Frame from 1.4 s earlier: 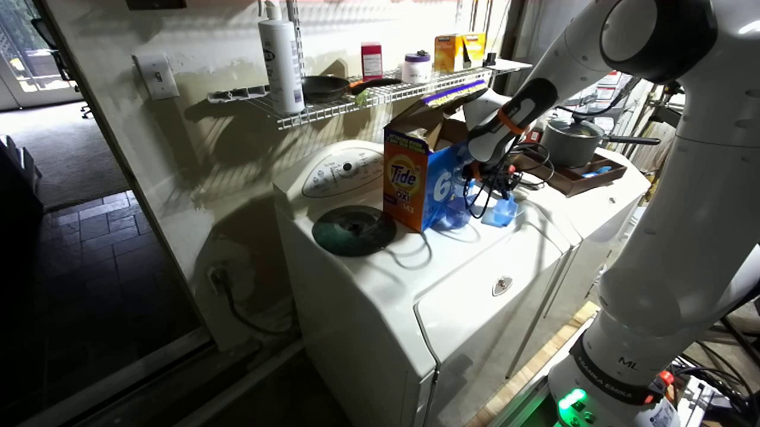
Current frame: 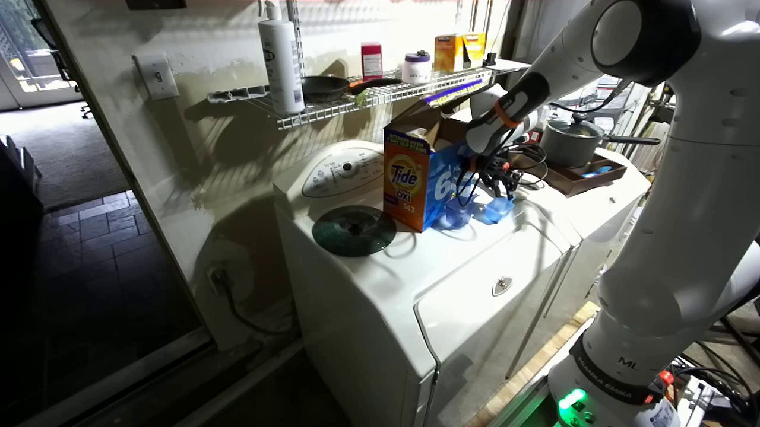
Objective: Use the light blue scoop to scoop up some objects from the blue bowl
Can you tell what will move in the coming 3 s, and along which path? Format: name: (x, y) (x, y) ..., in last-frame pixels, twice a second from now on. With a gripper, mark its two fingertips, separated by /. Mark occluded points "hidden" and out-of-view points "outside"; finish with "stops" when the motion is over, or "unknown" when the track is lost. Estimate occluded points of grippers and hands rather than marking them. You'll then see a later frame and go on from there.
gripper: (510, 198)/(499, 196) (516, 192)/(493, 188) (520, 174)/(494, 170) (522, 155)/(495, 149) (538, 142)/(508, 135) (551, 134)/(519, 128) (553, 135)/(520, 129)

